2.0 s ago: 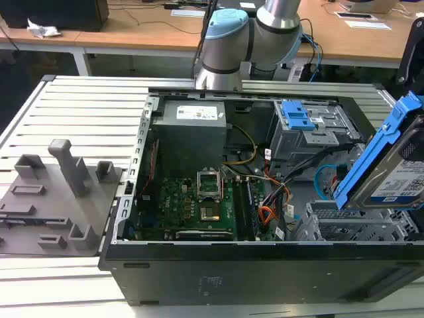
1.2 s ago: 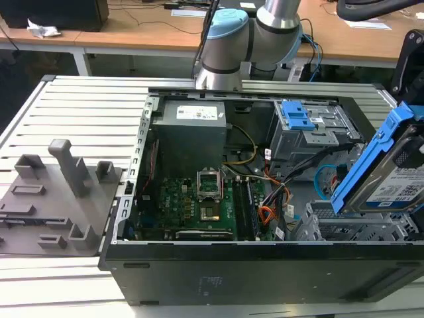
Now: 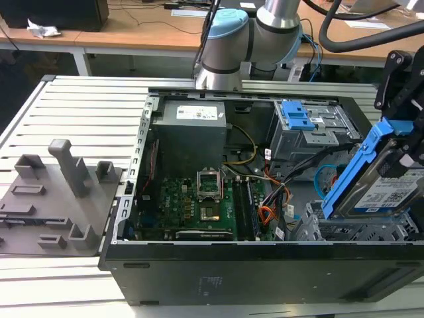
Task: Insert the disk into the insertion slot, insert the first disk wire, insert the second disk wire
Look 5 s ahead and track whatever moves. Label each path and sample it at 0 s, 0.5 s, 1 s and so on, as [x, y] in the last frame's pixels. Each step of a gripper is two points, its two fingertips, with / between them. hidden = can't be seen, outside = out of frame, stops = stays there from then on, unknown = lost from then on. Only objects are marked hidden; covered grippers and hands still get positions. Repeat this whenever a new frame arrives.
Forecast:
hard disk in blue caddy: [388, 172] [382, 171] [376, 172] [373, 176] [369, 180] [365, 185] [362, 188] [360, 191] [358, 194] [354, 203] [349, 211]
gripper: [380, 153]/[393, 171] [371, 150]/[382, 167] [365, 153]/[376, 170] [362, 156]/[373, 172] [359, 161]/[369, 178] [355, 167]/[364, 184] [352, 171]/[361, 188] [350, 174]/[359, 191] [348, 177]/[357, 193] stops

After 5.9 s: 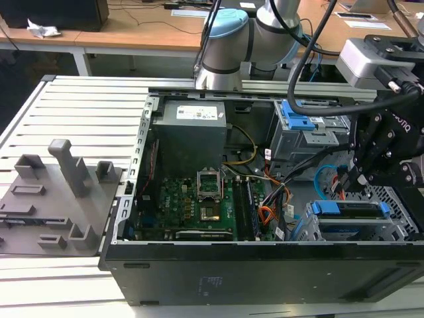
gripper: [352, 185]/[352, 186] [354, 185]/[355, 186] [361, 187]/[362, 188] [359, 192]/[359, 192] [357, 196]/[357, 197] [356, 199]/[356, 200] [356, 199]/[356, 200] [356, 199]/[356, 200] [363, 199]/[363, 200] [371, 199]/[371, 199] [379, 193]/[379, 193]

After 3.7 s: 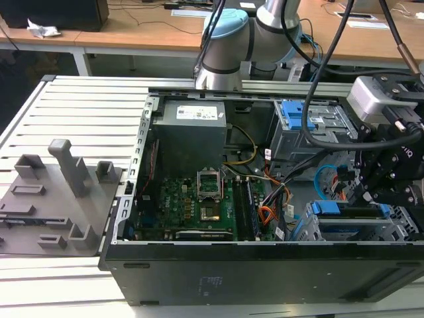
gripper: [356, 199]/[356, 200] [366, 199]/[366, 199] [374, 198]/[374, 199] [380, 192]/[380, 193] [377, 188]/[377, 188] [371, 178]/[371, 178] [366, 170]/[366, 170] [363, 165]/[363, 165] [361, 163]/[364, 167] [357, 161]/[363, 171] [348, 167]/[354, 177]

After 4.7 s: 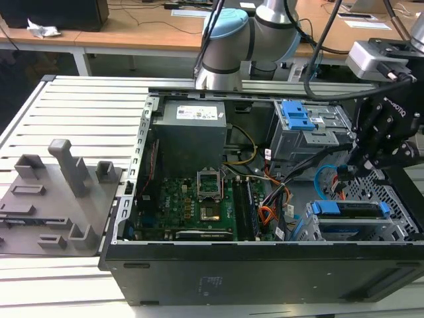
red and orange disk power wire: [338, 187] [338, 187] [338, 187] [338, 187] [339, 187] [340, 187] [341, 187] [342, 189] [344, 190] [346, 192] [348, 194]
gripper: [354, 162]/[360, 172] [347, 168]/[353, 178] [347, 169]/[353, 179] [349, 172]/[351, 175] [352, 172]/[353, 175] [356, 172]/[358, 175] [357, 174]/[359, 177] [361, 181]/[363, 184] [364, 186]/[366, 189] [367, 191]/[369, 194] [366, 193]/[368, 196]

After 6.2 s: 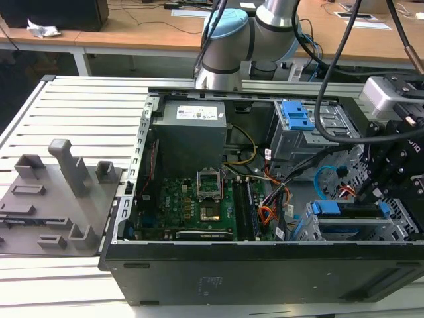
gripper: [365, 193]/[367, 197] [367, 193]/[369, 197] [368, 195]/[371, 198] [367, 196]/[369, 200] [367, 199]/[369, 202] [367, 199]/[369, 203] [366, 197]/[370, 205] [375, 187]/[380, 194] [377, 185]/[382, 192] [379, 187]/[380, 189] [379, 188]/[379, 188]

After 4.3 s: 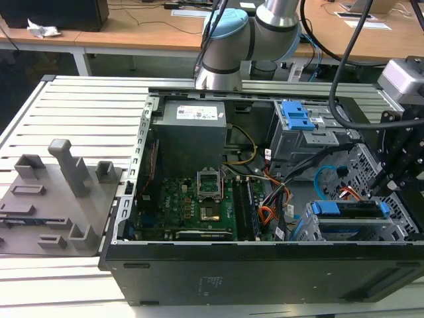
gripper: [378, 186]/[381, 191] [379, 188]/[379, 188] [372, 188]/[372, 189] [362, 192]/[362, 192] [358, 193]/[358, 193] [358, 193]/[358, 193] [356, 191]/[359, 195] [358, 186]/[365, 198] [358, 175]/[364, 185] [357, 159]/[363, 169] [345, 160]/[351, 170]

